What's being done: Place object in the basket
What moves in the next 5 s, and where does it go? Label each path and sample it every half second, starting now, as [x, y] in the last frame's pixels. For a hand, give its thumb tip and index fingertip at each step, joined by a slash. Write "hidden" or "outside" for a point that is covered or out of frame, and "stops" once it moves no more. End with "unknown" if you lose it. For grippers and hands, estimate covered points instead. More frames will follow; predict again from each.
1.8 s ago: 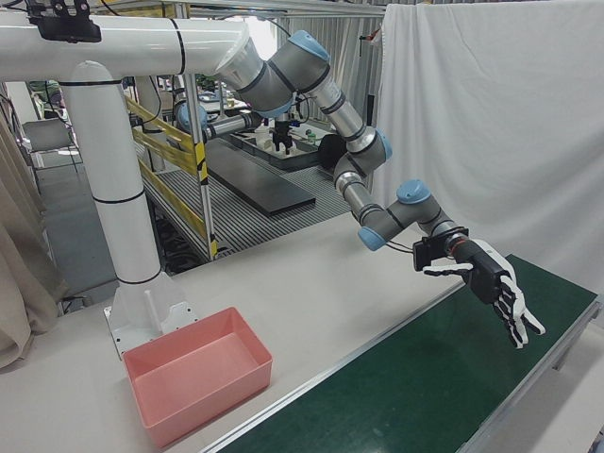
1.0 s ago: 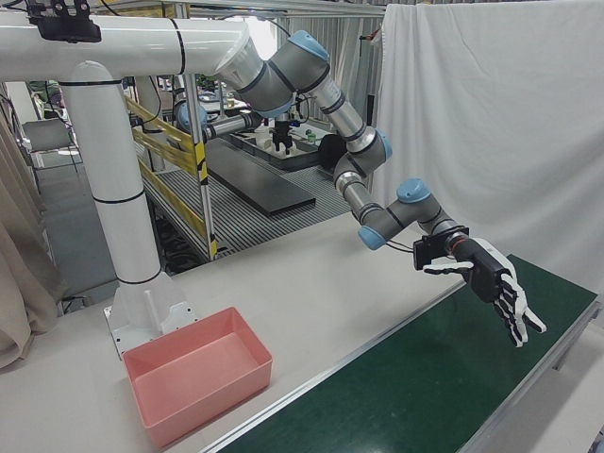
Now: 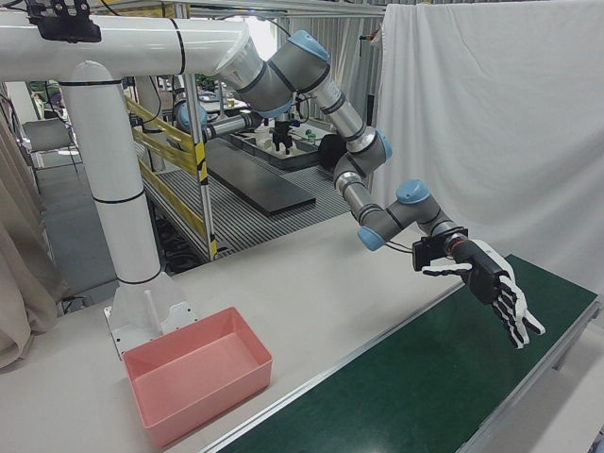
robot hand: [424, 271]/[542, 333] [423, 273]/[540, 335] [422, 274]/[539, 337] [421, 274]/[539, 337] [421, 274]/[539, 337] [422, 274]/[540, 336] [423, 274]/[541, 338] [425, 276]/[542, 341] [425, 278]/[542, 346] [417, 288]/[533, 361] [414, 292]/[531, 366]

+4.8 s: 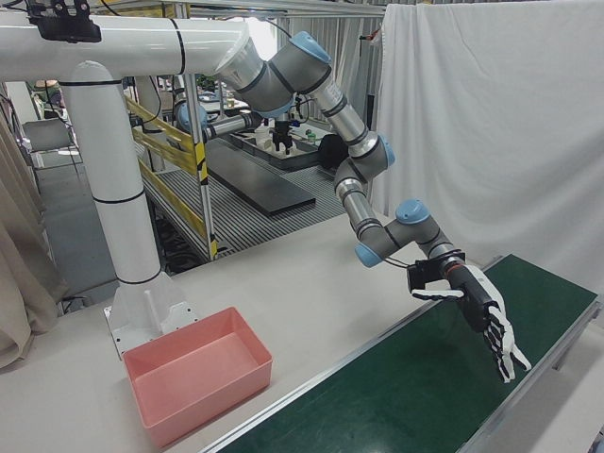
clear plastic bottle with red cap: hidden hidden hidden hidden [255, 451] [274, 451] [293, 449] [312, 440] [331, 431] [347, 420] [360, 409]
robot hand: [412, 293]/[528, 369] [416, 291]/[534, 363] [419, 289]/[540, 357] [422, 287]/[545, 353] [422, 288]/[544, 355] [422, 289]/[541, 357] [413, 294]/[531, 366] [391, 306]/[511, 384] [369, 318]/[491, 402] [356, 327]/[477, 416] [354, 332]/[468, 421]

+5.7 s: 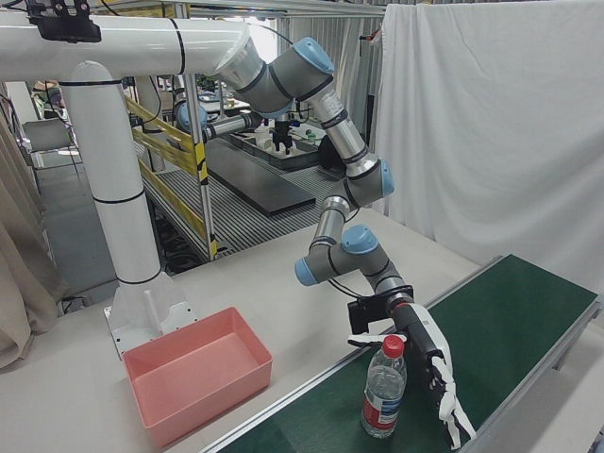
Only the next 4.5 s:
clear plastic bottle with red cap: [384, 390] [394, 382] [402, 372] [406, 359] [349, 339] [283, 319] [240, 305] [222, 311] [217, 329] [213, 346]
robot hand: [349, 340]/[443, 418] [348, 342]/[434, 416] [360, 349]/[422, 398] [385, 362]/[405, 367] [328, 345]/[341, 346] [258, 322]/[270, 329] [207, 304]/[224, 315] [189, 279]/[204, 300] [188, 250]/[199, 286] [187, 221]/[193, 272]

